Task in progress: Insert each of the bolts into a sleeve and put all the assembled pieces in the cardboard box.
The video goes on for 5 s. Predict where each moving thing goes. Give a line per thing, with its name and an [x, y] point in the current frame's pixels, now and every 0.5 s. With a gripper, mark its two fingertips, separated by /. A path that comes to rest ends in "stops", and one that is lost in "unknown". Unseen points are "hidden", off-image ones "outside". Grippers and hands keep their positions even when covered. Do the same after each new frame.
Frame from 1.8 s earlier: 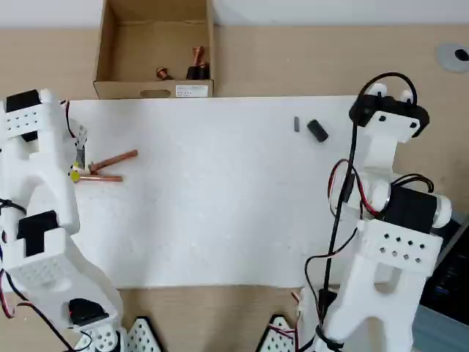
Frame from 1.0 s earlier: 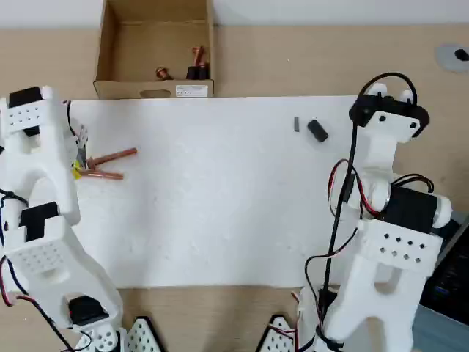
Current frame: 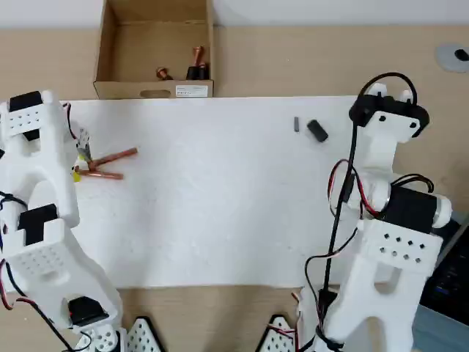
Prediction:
copper bolt: [97, 174] [98, 175] [96, 180] [96, 182] [96, 176] [96, 161] [97, 146] [96, 145] [95, 166] [139, 182] [166, 182]
left gripper: [78, 178]/[91, 162] [78, 178]/[92, 164] [78, 183]/[90, 166] [81, 192]/[94, 177] [83, 186]/[94, 172] [84, 164]/[93, 154] [85, 142]/[92, 136] [87, 140]/[94, 135] [92, 166]/[102, 163] [130, 176]/[143, 173] [154, 175]/[168, 171]
right gripper: [363, 152]/[376, 155] [363, 152]/[376, 155] [363, 152]/[376, 155] [363, 152]/[376, 155] [364, 150]/[377, 153] [366, 146]/[380, 148] [369, 142]/[382, 143] [362, 150]/[376, 150] [341, 178]/[356, 176] [283, 187]/[297, 182] [254, 196]/[266, 188]

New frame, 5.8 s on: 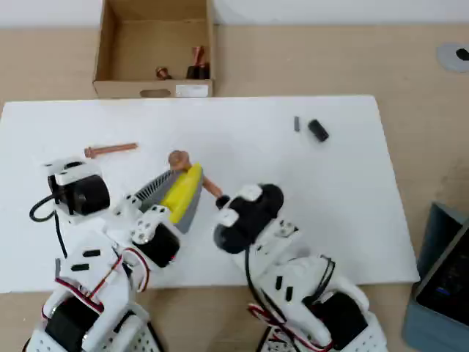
copper bolt: [198, 177] [202, 180] [206, 183] [214, 197] [221, 206] [240, 195] [259, 170] hidden hidden hidden hidden
black sleeve: [226, 206] [225, 203] [223, 200] hidden [221, 205] [239, 193] hidden hidden hidden hidden hidden
left gripper: [183, 169]/[198, 164] [188, 172]/[203, 168] [193, 176]/[209, 172] [203, 181]/[223, 182] [190, 168]/[218, 173] [136, 153]/[151, 153] [100, 178]/[106, 176] [101, 195]/[106, 194] stops
right gripper: [222, 212]/[234, 202] [219, 208]/[231, 197] [216, 205]/[228, 192] [215, 207]/[227, 193] [213, 208]/[225, 194] [230, 197]/[244, 185] [252, 176]/[266, 166] [226, 86]/[239, 79] [193, 50]/[205, 43] [182, 55]/[194, 47] [176, 67]/[190, 57]

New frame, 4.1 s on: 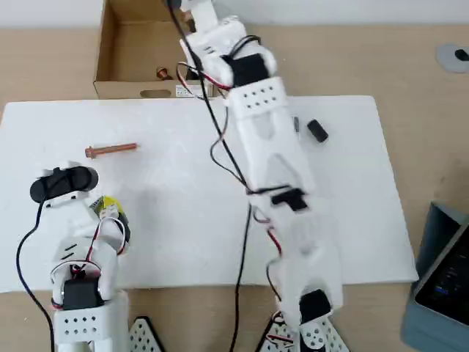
right gripper: [187, 46]/[198, 40] [181, 58]/[193, 49] [174, 69]/[189, 59] [180, 71]/[195, 61] [202, 59]/[216, 50] [246, 56]/[260, 50] [292, 75]/[307, 72] [310, 98]/[327, 94] [309, 125]/[330, 116] [310, 129]/[327, 120] [311, 133]/[325, 124]

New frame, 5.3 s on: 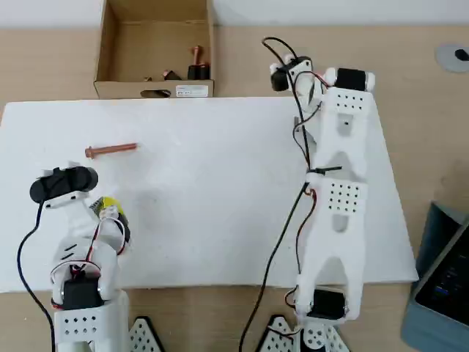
left gripper: [102, 198]/[107, 197] [102, 198]/[107, 197] [102, 198]/[107, 197] [102, 198]/[107, 197] [91, 194]/[96, 192] [80, 191]/[86, 187] [87, 175]/[96, 170] [102, 156]/[109, 150] [98, 154]/[106, 139] [98, 161]/[106, 147] [101, 159]/[107, 152]
right gripper: [311, 135]/[324, 127] [321, 138]/[334, 132] [331, 142]/[344, 138] [340, 145]/[354, 143] [337, 163]/[351, 161] [334, 180]/[349, 178] [334, 184]/[349, 183] stops

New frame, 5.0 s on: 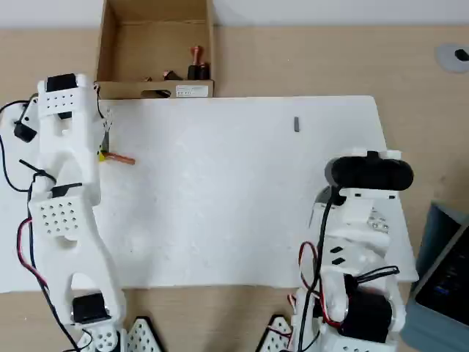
copper bolt: [111, 155] [107, 156] [108, 133] [112, 123] [123, 161] [132, 180] [146, 185] [163, 186] [175, 169] [186, 155] [192, 159]
left gripper: [101, 159]/[107, 152] [97, 157]/[103, 150] [97, 130]/[102, 124] [99, 115]/[105, 110] [113, 147]/[121, 143] [126, 172]/[137, 169] [137, 177]/[149, 173] [149, 177]/[163, 172] [160, 162]/[174, 156] [169, 150]/[184, 143] [175, 153]/[191, 146]
right gripper: [334, 184]/[349, 183] [334, 184]/[349, 183] [333, 184]/[348, 183] [332, 185]/[347, 183] [326, 185]/[340, 183] [295, 185]/[309, 180] [292, 188]/[306, 183] [283, 195]/[297, 188] [249, 194]/[263, 185] [222, 193]/[234, 182] [218, 190]/[231, 176]

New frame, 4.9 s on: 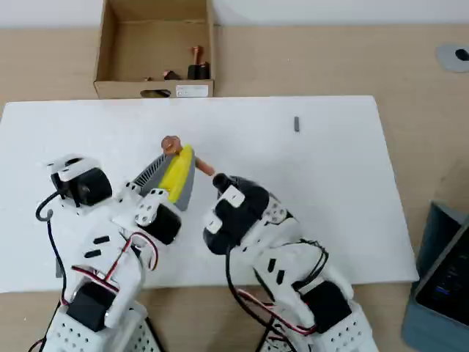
copper bolt: [189, 158] [199, 165] [207, 175] [218, 186] [228, 188] [244, 189] [267, 177] [240, 104] hidden hidden hidden
left gripper: [172, 152]/[188, 144] [183, 157]/[199, 152] [190, 166]/[207, 162] [190, 171]/[215, 170] [158, 154]/[182, 157] [120, 159]/[126, 158] [116, 187]/[122, 186] [118, 195]/[124, 193] stops
right gripper: [218, 191]/[231, 177] [216, 189]/[229, 175] [215, 191]/[226, 177] [215, 191]/[227, 178] [217, 190]/[229, 176] [235, 191]/[248, 178] [259, 181]/[273, 172] [233, 109]/[247, 101] [197, 56]/[210, 49] [179, 59]/[190, 51] [171, 73]/[182, 65]

